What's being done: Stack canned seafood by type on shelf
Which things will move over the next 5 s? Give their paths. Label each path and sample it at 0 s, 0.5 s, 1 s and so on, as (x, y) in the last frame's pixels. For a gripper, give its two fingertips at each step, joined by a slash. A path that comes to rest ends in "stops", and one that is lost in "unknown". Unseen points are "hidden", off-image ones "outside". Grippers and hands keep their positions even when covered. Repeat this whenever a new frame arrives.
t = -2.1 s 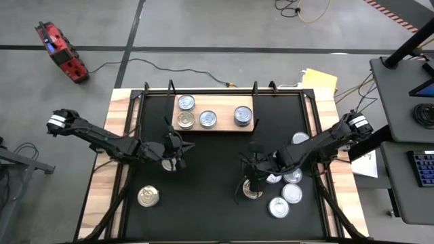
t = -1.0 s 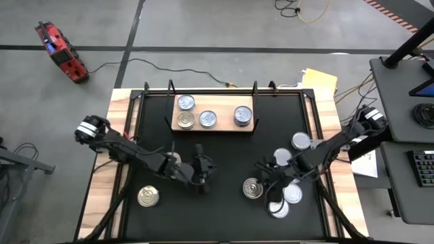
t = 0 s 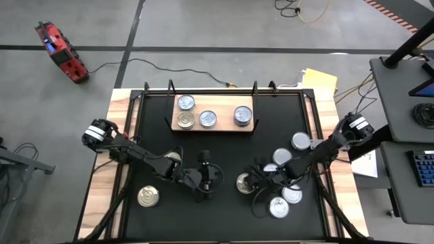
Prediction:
gold-lidded seafood can: (246, 184) (246, 184) (246, 184) (244, 184) (240, 185) (235, 186) stops
left gripper: (222, 176)/(221, 174) (222, 172)/(221, 171) (228, 177)/(226, 176) (232, 180)/(230, 179) (233, 181)/(231, 182) (235, 183)/(233, 184) (232, 184)/(230, 185) stops
right gripper: (244, 179)/(246, 188) (248, 179)/(250, 185) (255, 178)/(257, 182) (256, 179)/(257, 182) (248, 181)/(250, 184) (239, 182)/(242, 186) (240, 182)/(243, 185) (242, 181)/(244, 184) (243, 179)/(245, 182) stops

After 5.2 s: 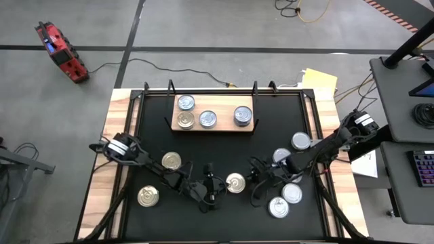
gold-lidded seafood can: (235, 183) (236, 183) (236, 183) (236, 183) (233, 182) (224, 179) (224, 178) (225, 177) (225, 177) (234, 175) (237, 174)
left gripper: (231, 184)/(229, 185) (231, 184)/(229, 186) (231, 184)/(229, 186) (231, 184)/(229, 186) (229, 184)/(228, 186) (223, 182)/(222, 185) (223, 182)/(222, 185) (224, 182)/(222, 184) (224, 182)/(223, 184) (226, 190)/(224, 192) (225, 192)/(222, 195)
right gripper: (246, 177)/(247, 180) (243, 182)/(245, 184) (242, 184)/(244, 186) (243, 183)/(245, 185) (242, 181)/(244, 185) (241, 172)/(241, 185) (236, 172)/(234, 186) (229, 172)/(226, 186) (229, 173)/(226, 184) (237, 170)/(233, 182) (240, 169)/(237, 180)

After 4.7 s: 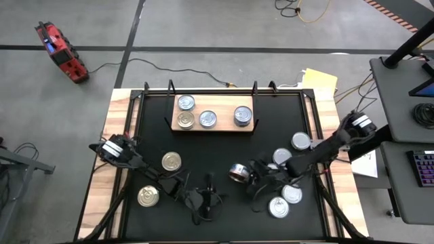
gold-lidded seafood can: (239, 174) (236, 174) (232, 174) (229, 174) (227, 173) (226, 171) (224, 168) (217, 164) (212, 158) (201, 155) (193, 155)
left gripper: (227, 195)/(224, 197) (224, 190)/(221, 193) (221, 185)/(218, 190) (219, 180)/(216, 187) (224, 175)/(221, 182) (227, 170)/(224, 178) (225, 167)/(222, 175) (218, 163)/(216, 171) (213, 156)/(210, 165) (201, 151)/(199, 162) (192, 149)/(191, 161)
right gripper: (241, 168)/(237, 180) (238, 170)/(237, 180) (235, 172)/(236, 179) (231, 174)/(235, 179) (230, 173)/(233, 177) (228, 171)/(232, 176) (227, 168)/(232, 173) (228, 157)/(234, 162) (228, 150)/(237, 156) (234, 146)/(243, 164) (234, 142)/(242, 170)

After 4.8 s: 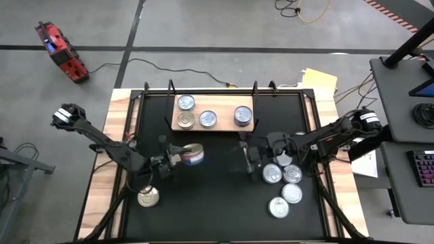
gold-lidded seafood can: (193, 155) (193, 155) (193, 155) (193, 154) (194, 152) (197, 146) (202, 137) (201, 135) (199, 129) (194, 126) (190, 123)
left gripper: (192, 149)/(191, 161) (192, 149)/(191, 162) (192, 150)/(191, 162) (192, 149)/(191, 162) (191, 146)/(189, 163) (189, 146)/(188, 164) (188, 148)/(189, 163) (184, 148)/(183, 161) (174, 136)/(174, 149) (166, 127)/(168, 140) (159, 125)/(158, 138)
right gripper: (240, 142)/(249, 171) (224, 142)/(232, 168) (209, 142)/(216, 164) (197, 144)/(203, 160) (193, 145)/(197, 159) (197, 139)/(200, 152) (202, 130)/(203, 142) (200, 128)/(202, 141) (195, 122)/(199, 135) (191, 118)/(194, 132) (190, 116)/(191, 130)

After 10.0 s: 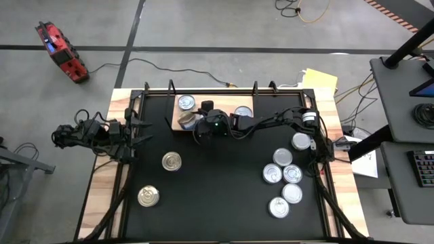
left gripper: (153, 124)/(153, 136) (153, 124)/(153, 136) (153, 124)/(153, 136) (153, 124)/(153, 136) (153, 124)/(153, 136) (153, 124)/(153, 136) (154, 124)/(153, 136) (156, 126)/(155, 138) (162, 127)/(162, 138) (165, 126)/(166, 135) (178, 134)/(179, 138)
right gripper: (191, 113)/(193, 127) (193, 112)/(193, 127) (194, 110)/(194, 126) (196, 108)/(195, 125) (197, 107)/(196, 125) stops

